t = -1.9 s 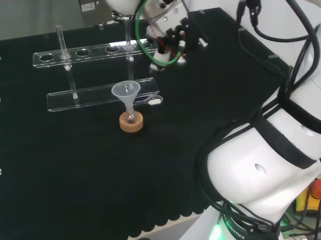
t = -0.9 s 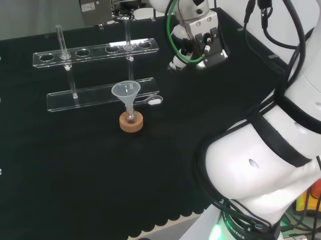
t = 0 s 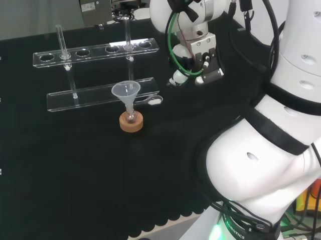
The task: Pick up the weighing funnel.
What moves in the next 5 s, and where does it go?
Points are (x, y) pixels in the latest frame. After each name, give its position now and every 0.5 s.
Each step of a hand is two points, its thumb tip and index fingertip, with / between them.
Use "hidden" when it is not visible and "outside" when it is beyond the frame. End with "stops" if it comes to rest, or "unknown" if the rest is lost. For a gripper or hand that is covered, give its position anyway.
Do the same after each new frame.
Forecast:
five-fingered robot hand: (170, 85)/(172, 61) (161, 96)/(164, 74) (158, 99)/(161, 77) (155, 101)/(158, 80) (152, 104)/(154, 83) (150, 106)/(153, 85) (150, 107)/(152, 88) (151, 108)/(152, 89) stops

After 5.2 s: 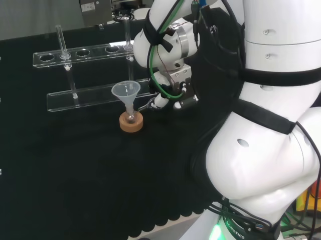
five-fingered robot hand: (151, 107)/(152, 89) (154, 108)/(152, 91) (156, 109)/(152, 92) (157, 110)/(151, 93) (157, 112)/(151, 94) (157, 112)/(151, 95) stops

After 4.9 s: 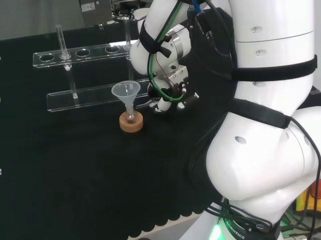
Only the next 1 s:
glass weighing funnel with white powder: (151, 104) (152, 102) (156, 99)
five-fingered robot hand: (156, 110)/(153, 97) (157, 108)/(154, 96) (162, 105)/(159, 92)

